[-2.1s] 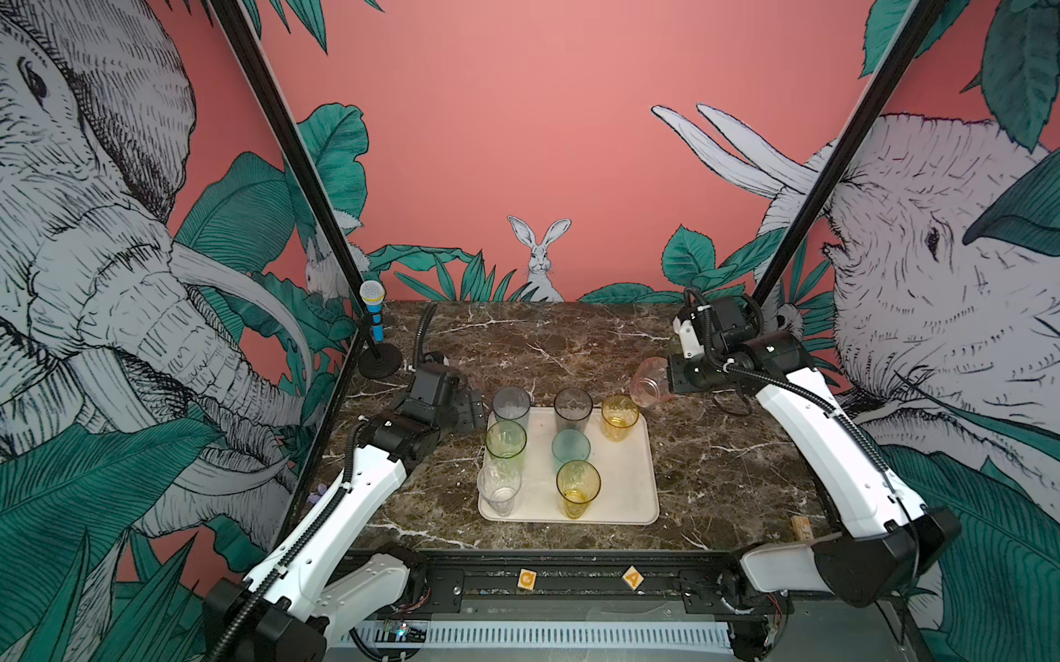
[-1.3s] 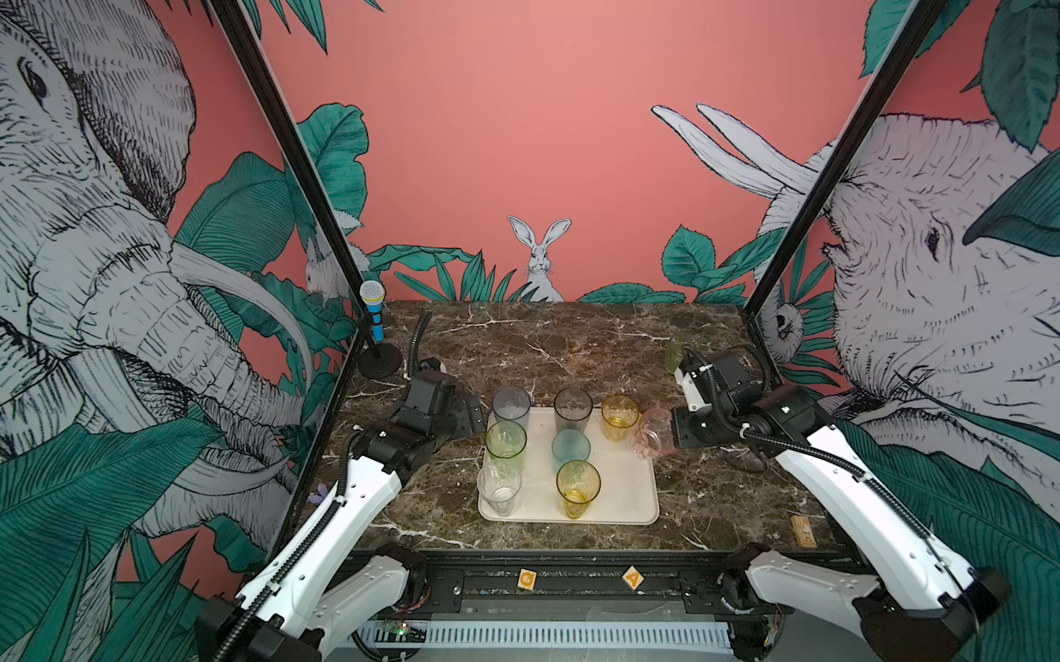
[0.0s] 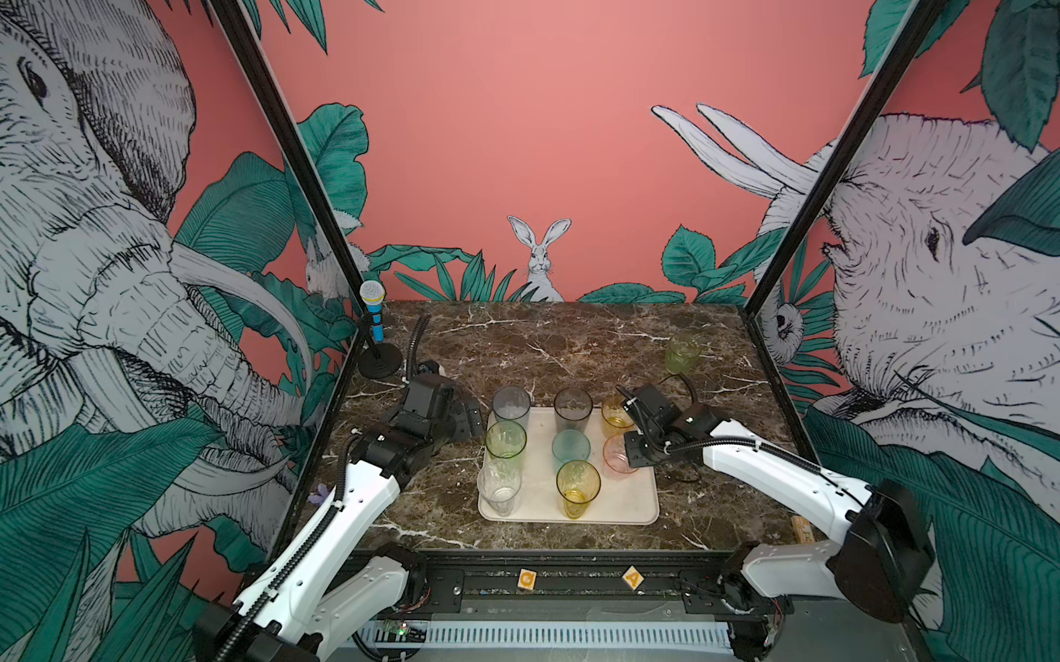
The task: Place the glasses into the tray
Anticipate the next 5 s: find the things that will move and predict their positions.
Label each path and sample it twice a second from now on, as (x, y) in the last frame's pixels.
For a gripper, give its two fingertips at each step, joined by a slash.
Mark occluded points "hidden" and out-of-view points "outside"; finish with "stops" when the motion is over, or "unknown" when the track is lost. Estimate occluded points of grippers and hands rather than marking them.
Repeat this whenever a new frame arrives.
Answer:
robot's right gripper: (633, 451)/(634, 451) (635, 446)/(636, 446) (634, 444)/(635, 444) (633, 443)/(635, 443) (628, 443)/(640, 443) (629, 420)/(643, 420) (646, 386)/(662, 386) (665, 358)/(685, 359) (682, 342)/(702, 345) (692, 340)/(711, 346) (692, 336)/(710, 343)

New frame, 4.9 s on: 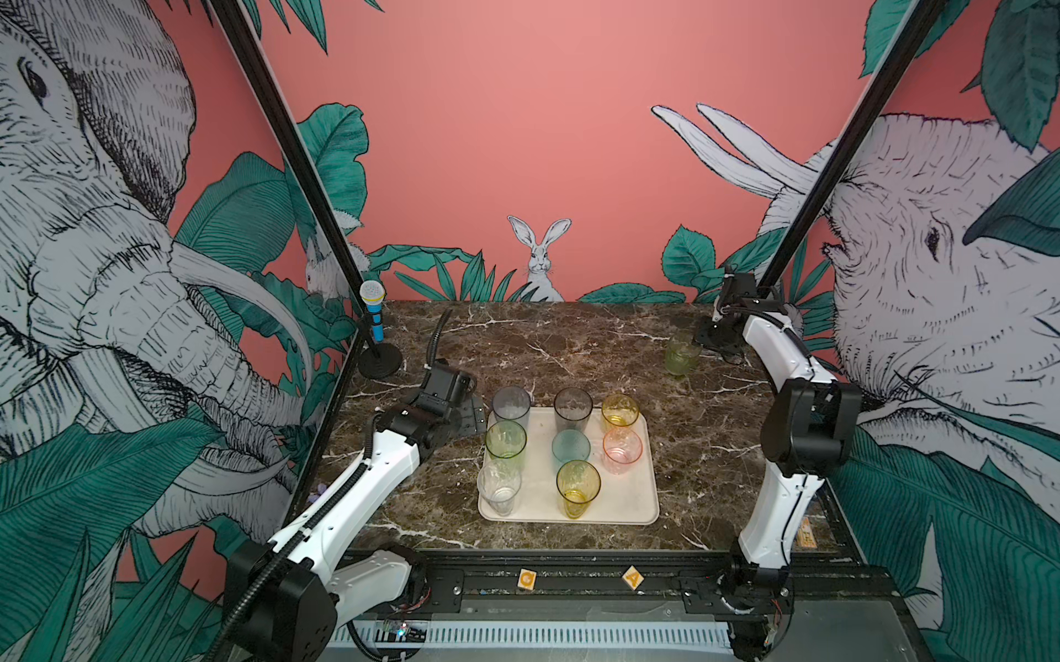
short green glass: (681, 354) (681, 354) (680, 355) (679, 356) (677, 356) (677, 357) (680, 363) (683, 369) (686, 374) (686, 408) (678, 444)
robot's right gripper: (692, 335)/(710, 342) (690, 339)/(706, 346) (688, 345)/(700, 350) (690, 347)/(696, 349) (692, 349)/(693, 350) (695, 351)/(696, 351) (704, 351)/(705, 352) (708, 356)/(709, 357) (706, 373)/(707, 373) (706, 406)/(707, 406) (698, 441)/(699, 442)

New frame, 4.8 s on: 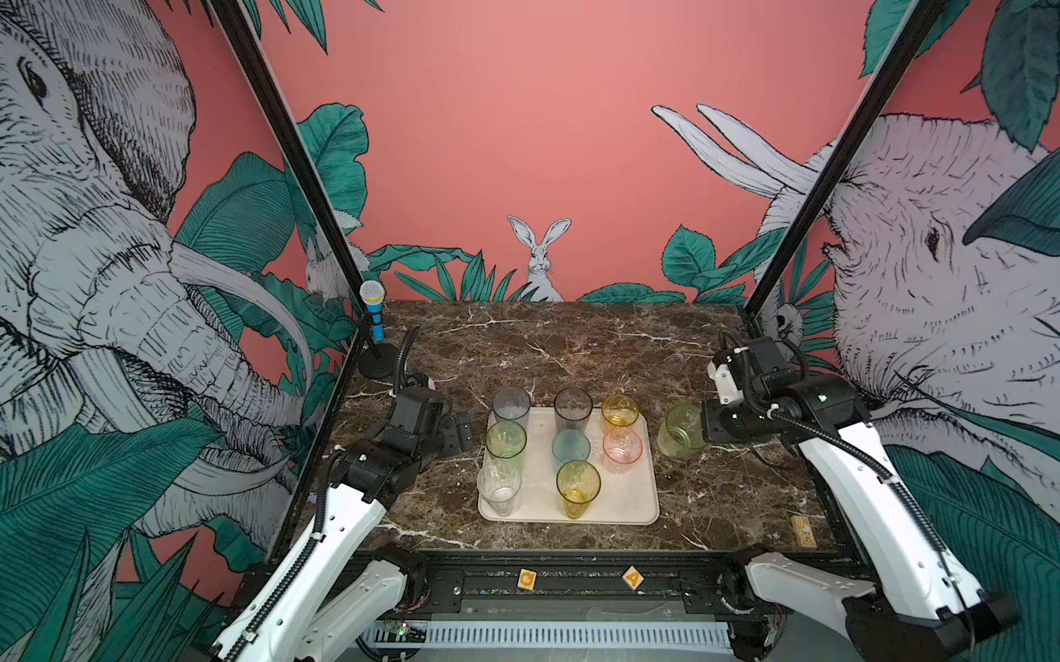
short green glass: (682, 430) (671, 463) (651, 475) (638, 486) (629, 493) stops
robot's left gripper: (426, 433)/(469, 424) (426, 436)/(469, 427) (427, 439)/(469, 429) (427, 439)/(470, 429) (428, 440)/(470, 430) (428, 440)/(470, 430) (428, 440)/(470, 430) (429, 440)/(471, 430) (430, 436)/(472, 426) (426, 412)/(470, 404) (398, 377)/(446, 374)
robot's right gripper: (702, 427)/(703, 427) (687, 459)/(688, 459) (664, 472)/(665, 472) (648, 487)/(648, 486) (641, 489)/(642, 489) (637, 488)/(638, 488) (636, 489)/(640, 488) (632, 484)/(650, 483) (632, 462)/(654, 460) (650, 428)/(682, 424) (669, 388)/(714, 388)

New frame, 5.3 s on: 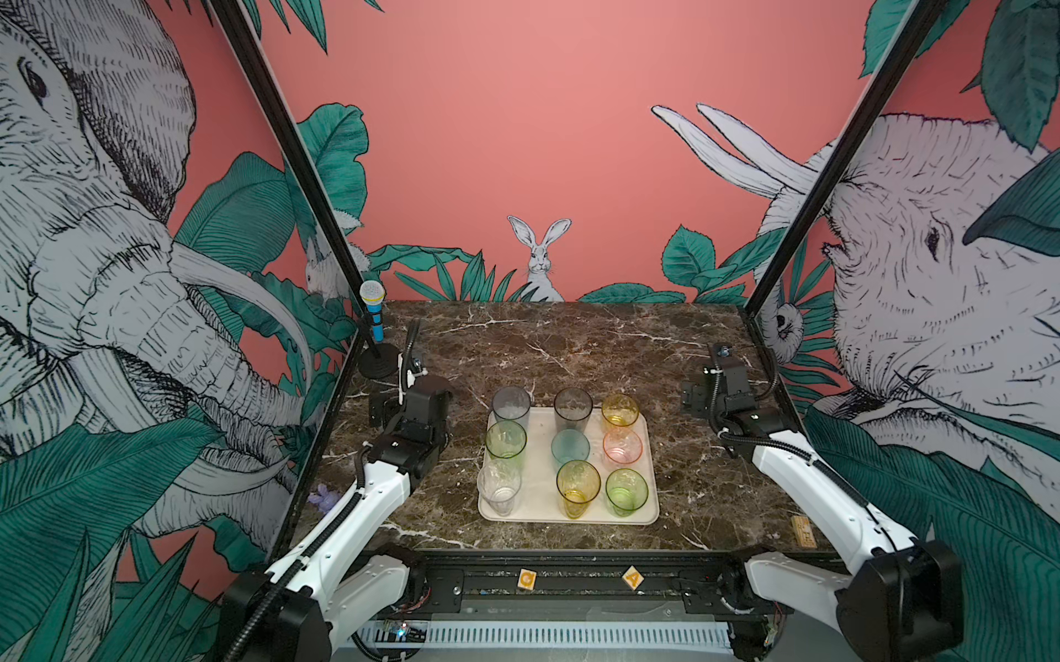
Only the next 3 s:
robot's left gripper: (376, 392)/(422, 386) (368, 411)/(412, 401) (386, 406)/(428, 399) (402, 395)/(443, 395) stops
robot's right gripper: (690, 386)/(735, 392) (714, 406)/(756, 419) (708, 396)/(748, 410) (704, 391)/(744, 402) (697, 394)/(736, 403) stops

